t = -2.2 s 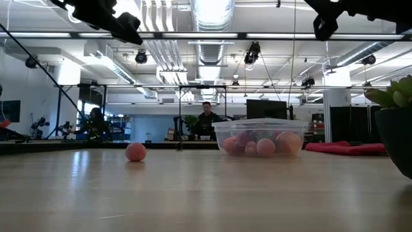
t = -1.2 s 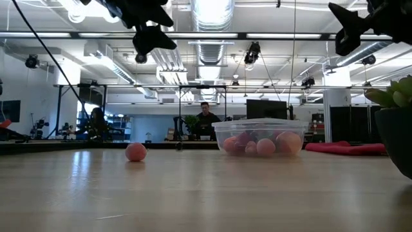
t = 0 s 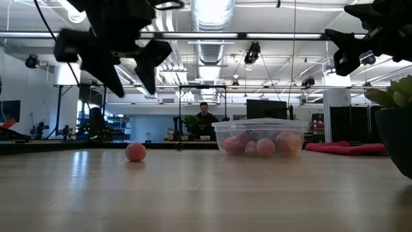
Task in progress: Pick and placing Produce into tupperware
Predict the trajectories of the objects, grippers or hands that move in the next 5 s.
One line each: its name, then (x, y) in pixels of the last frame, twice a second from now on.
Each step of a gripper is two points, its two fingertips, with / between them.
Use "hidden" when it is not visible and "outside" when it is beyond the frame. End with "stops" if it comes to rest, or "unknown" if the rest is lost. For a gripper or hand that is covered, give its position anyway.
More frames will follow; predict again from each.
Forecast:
pink peach: (136, 152) (136, 152) (136, 152) (136, 152) (136, 152) (136, 152) (136, 152) (136, 152) (162, 124) (213, 87) (245, 101)
robot's left gripper: (157, 84)/(131, 87) (159, 113)/(136, 117) (157, 128)/(135, 132) (155, 131)/(136, 133) (151, 133)/(136, 134) (155, 137)/(141, 139) (156, 140)/(142, 143) (154, 147)/(145, 149) (158, 136)/(153, 137) (228, 67)/(227, 69) (249, 89)/(250, 91)

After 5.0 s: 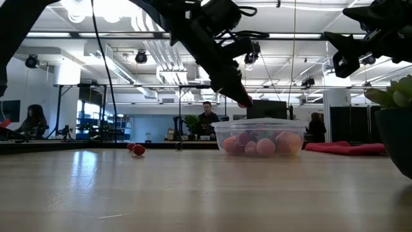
pink peach: (245, 101) (233, 135) stops
red strawberry: (138, 150) (138, 150) (138, 150) (138, 150) (138, 150) (176, 105) (223, 67) hidden hidden hidden hidden
robot's left gripper: (249, 89)/(250, 91) (226, 90)/(230, 95) (148, 115)/(156, 110) (136, 139)/(144, 138) (142, 148)/(147, 147) (149, 140)/(151, 140) (225, 55)/(227, 52) (231, 87)/(237, 82) (176, 105)/(184, 103) (178, 128)/(187, 125) (175, 137)/(184, 135)

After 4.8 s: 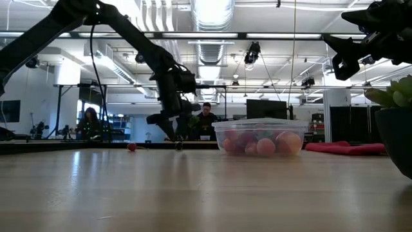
dark round berry: (179, 146) (179, 146) (179, 146) (195, 111) (224, 87) (236, 131) (224, 136) stops
robot's left gripper: (177, 135)/(186, 132) (176, 140)/(184, 138) (180, 140)/(183, 139) (186, 120)/(190, 119) (233, 67)/(235, 61) (241, 86)/(249, 81) (157, 103)/(154, 107) (137, 120)/(132, 121) (140, 135)/(133, 137) (135, 141)/(130, 144) (136, 141)/(134, 143)

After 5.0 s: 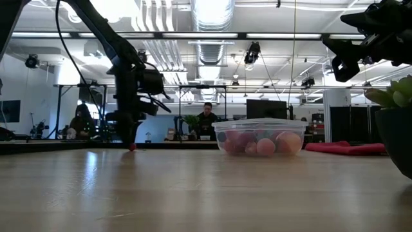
red cherry with stem: (132, 147) (136, 147) (135, 147) (172, 136) (209, 125) (231, 119) hidden hidden hidden hidden hidden
robot's left gripper: (136, 141)/(134, 143) (141, 141)/(139, 142) (140, 141)/(138, 142) (174, 95)/(173, 95) (229, 73)/(229, 72) (231, 106)/(235, 107) (230, 55)/(235, 48) (182, 5)/outside outside (110, 14)/outside (104, 46)/(86, 23)

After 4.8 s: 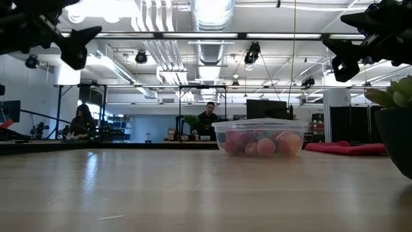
robot's left gripper: (100, 28)/(80, 2) (108, 65)/(94, 43) (109, 76)/(97, 56) (109, 83)/(98, 63) (109, 87)/(99, 68) stops

